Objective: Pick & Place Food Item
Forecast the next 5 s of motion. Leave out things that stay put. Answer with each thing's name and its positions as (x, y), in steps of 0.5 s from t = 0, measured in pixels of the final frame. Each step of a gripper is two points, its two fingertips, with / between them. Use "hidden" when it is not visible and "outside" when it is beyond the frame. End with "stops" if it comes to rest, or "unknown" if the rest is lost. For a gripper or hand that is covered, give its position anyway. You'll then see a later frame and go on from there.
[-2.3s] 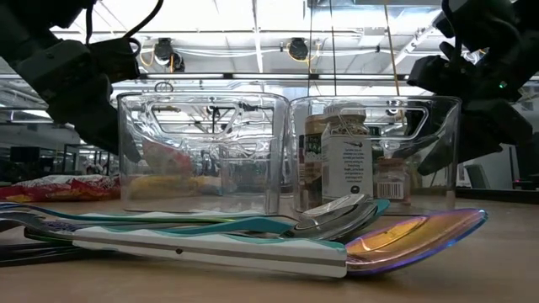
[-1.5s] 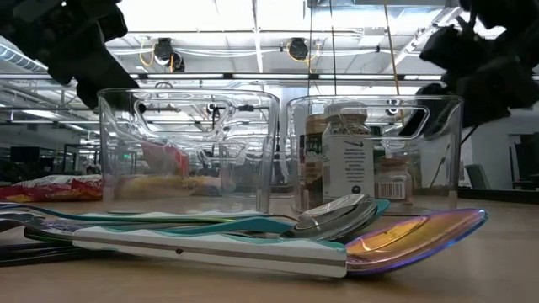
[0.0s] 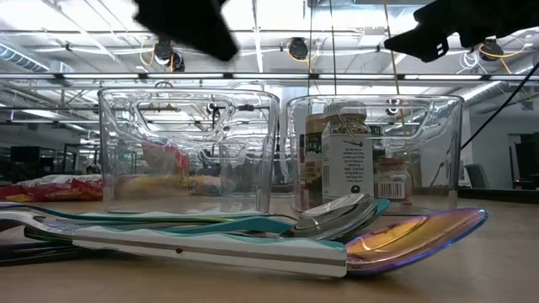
white-handled spoon: (167, 244) (175, 246) (184, 248) (200, 185) (221, 77) (188, 14) (204, 94) (211, 132) (213, 168) (214, 199) (214, 199)
small iridescent spoon: (131, 214) (125, 214) (120, 215) stops
large iridescent spoon: (257, 242) (267, 249) (278, 256) (278, 258) (272, 257) stops
robot's left gripper: (230, 53)/outside (207, 242)/(71, 277) (191, 257)/(142, 274) (198, 255)/(179, 263) (258, 92)/(253, 87) outside (244, 90)/(246, 89) (235, 130)/(237, 129) (227, 134)/(245, 125) (261, 54)/(273, 23) outside

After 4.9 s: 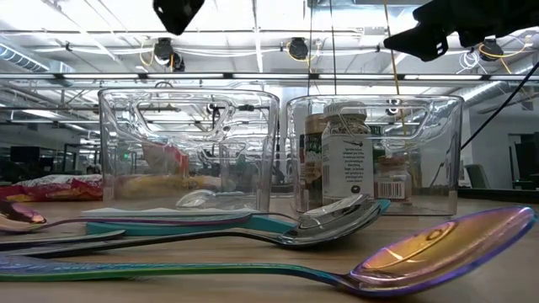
clear plastic bin: (189, 151) (189, 151) (189, 151) (189, 151) (192, 152) (203, 155) stops
small iridescent spoon: (118, 219) (118, 219) (118, 219) (118, 219) (118, 219) (118, 219) (118, 219) (118, 219) (110, 222) (103, 225) (104, 223)
teal plastic spoon: (238, 220) (238, 220) (238, 220) (238, 220) (238, 220) (238, 220) (238, 220) (238, 220) (233, 221) stops
steel spoon: (190, 234) (190, 234) (190, 234) (190, 234) (190, 234) (190, 234) (190, 234) (190, 234) (186, 239) (181, 243) (180, 244)
robot's left gripper: outside (174, 85)/(119, 29) (192, 65)/(150, 26) (126, 27)/outside (120, 113)/(87, 101) (164, 114)/(149, 110) (108, 58)/outside (137, 171)/(84, 175) (132, 216)/(91, 234) (117, 226)/(49, 242) (127, 223)/(66, 239)

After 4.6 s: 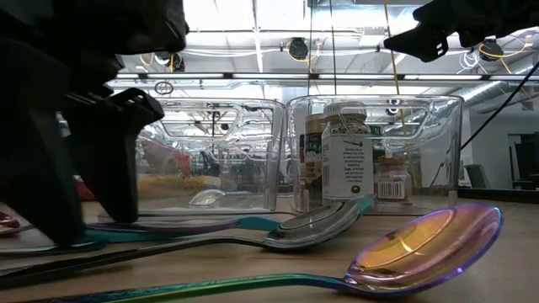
small iridescent spoon: (101, 226) (105, 223) (111, 221) (123, 219) (120, 220) (114, 229) (114, 230) (114, 231) (114, 231) (114, 231) (120, 229)
teal plastic spoon: (226, 222) (230, 221) (236, 220) (244, 220) (244, 220) (241, 219) (233, 218) (226, 217) stops
robot's left gripper: (129, 222)/(73, 237) (125, 223)/(68, 239) (120, 226)/(118, 227) (136, 222)/(136, 222) (139, 211)/(135, 212) (112, 222)/(87, 223) (69, 233)/(34, 239) (94, 216)/(67, 219) (78, 201)/(48, 199) (76, 232)/(45, 237) (71, 246)/(68, 247)

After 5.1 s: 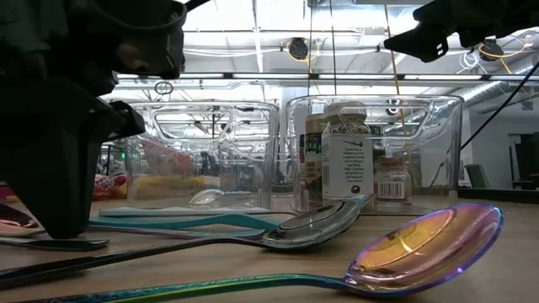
small iridescent spoon: (121, 228) (171, 111) (210, 29) (206, 83) (202, 138) (214, 156) (226, 162) (233, 176) (239, 190) (242, 196) (242, 196)
robot's left gripper: (74, 245)/(72, 246) (130, 130)/(129, 130) (221, 40)/(221, 40) (222, 140)/(223, 140) (227, 171)/(229, 170) (240, 160)/(243, 159) (239, 159)/(258, 153) (251, 48)/(267, 26) outside outside outside
robot's right gripper: (408, 13)/(384, 44) (408, 13)/(384, 44) (407, 13)/(384, 44) (407, 13)/(384, 44) (407, 13)/(384, 44) (407, 13)/(384, 44) (407, 13)/(384, 44) outside outside (362, 172)/(304, 121) (387, 207)/(309, 165)

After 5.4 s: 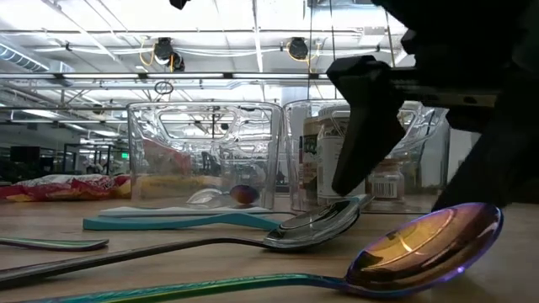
large iridescent spoon: (268, 266) (266, 266) (265, 266) (238, 225) (202, 171) hidden (318, 19) (318, 30) (324, 49) (326, 59) (316, 21)
robot's left gripper: outside outside outside outside outside outside (270, 11)/outside (272, 24)/outside (279, 9)/outside (269, 27)/outside outside
robot's right gripper: (379, 189)/(318, 163) (442, 154)/(349, 130) (459, 173)/(348, 147) (369, 162)/(353, 158) (368, 31)/(368, 31) outside (381, 11)/(381, 11) (369, 20)/(369, 20) (371, 26)/(371, 26) (393, 48)/(393, 48) outside

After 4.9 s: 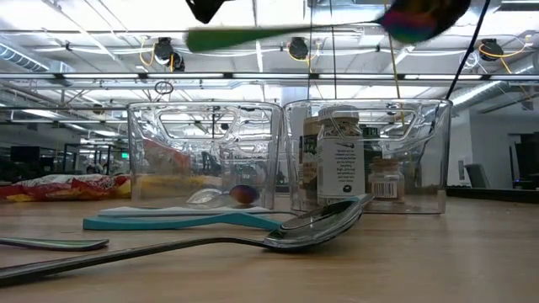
large iridescent spoon: (324, 25) (282, 2) (295, 12) (261, 8) (228, 2) (220, 1) (229, 5) (245, 32) (237, 83) (237, 127) (237, 171)
robot's left gripper: outside (296, 32)/outside outside (294, 2)/outside (278, 29)/(267, 7) (273, 20)/(273, 20) (288, 8)/(288, 7) (295, 21)/(295, 21) (246, 101)/(246, 101) (235, 125)/(236, 124) (232, 128)/(244, 116)

